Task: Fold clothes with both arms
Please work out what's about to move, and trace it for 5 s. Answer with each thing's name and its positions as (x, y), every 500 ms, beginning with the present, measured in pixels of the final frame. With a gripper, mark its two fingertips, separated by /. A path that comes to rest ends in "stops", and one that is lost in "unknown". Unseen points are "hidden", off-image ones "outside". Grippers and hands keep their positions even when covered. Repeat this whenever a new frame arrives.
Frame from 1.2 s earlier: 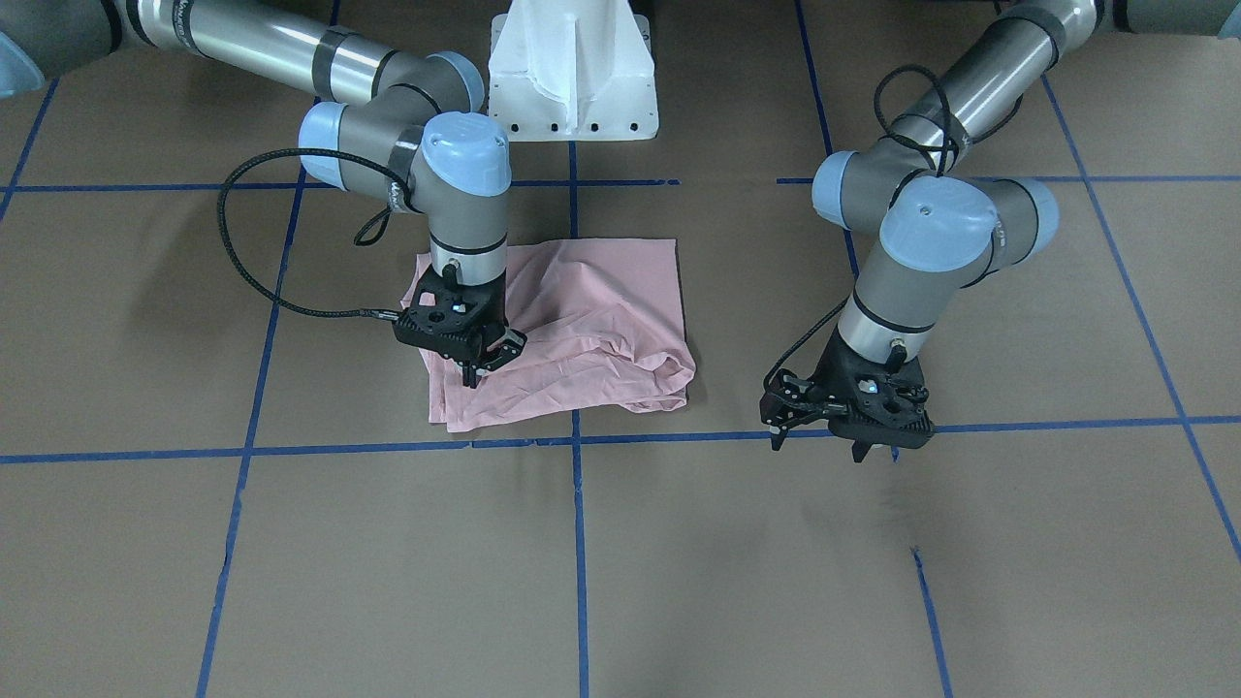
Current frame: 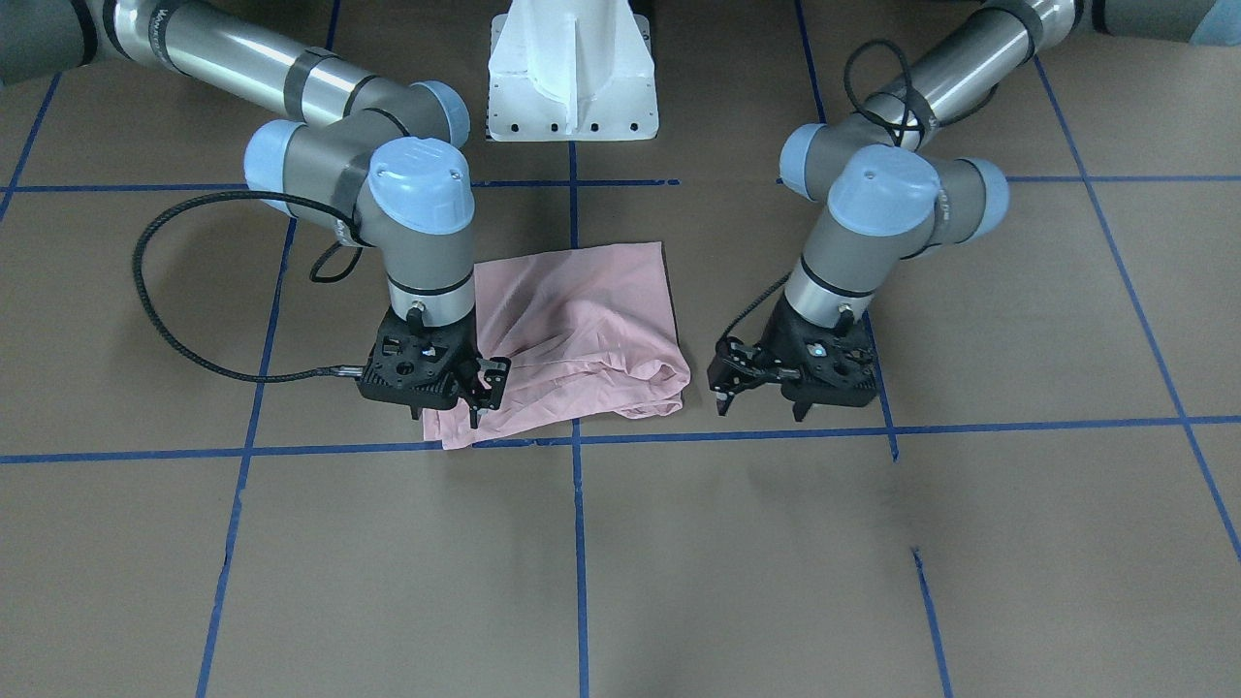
robot's left gripper: (748, 384)/(682, 383) (694, 366)/(663, 370) (680, 357)/(655, 360) (673, 362)/(672, 362) (709, 391)/(708, 391) (759, 400)/(715, 398) (975, 382)/(896, 359) outside/(1172, 319) outside outside outside
robot's right gripper: (473, 421)/(402, 413) (468, 419)/(388, 411) (462, 421)/(383, 412) (462, 421)/(382, 412) (461, 422)/(382, 413) (444, 428)/(362, 422) (264, 430)/(168, 436) outside outside outside outside

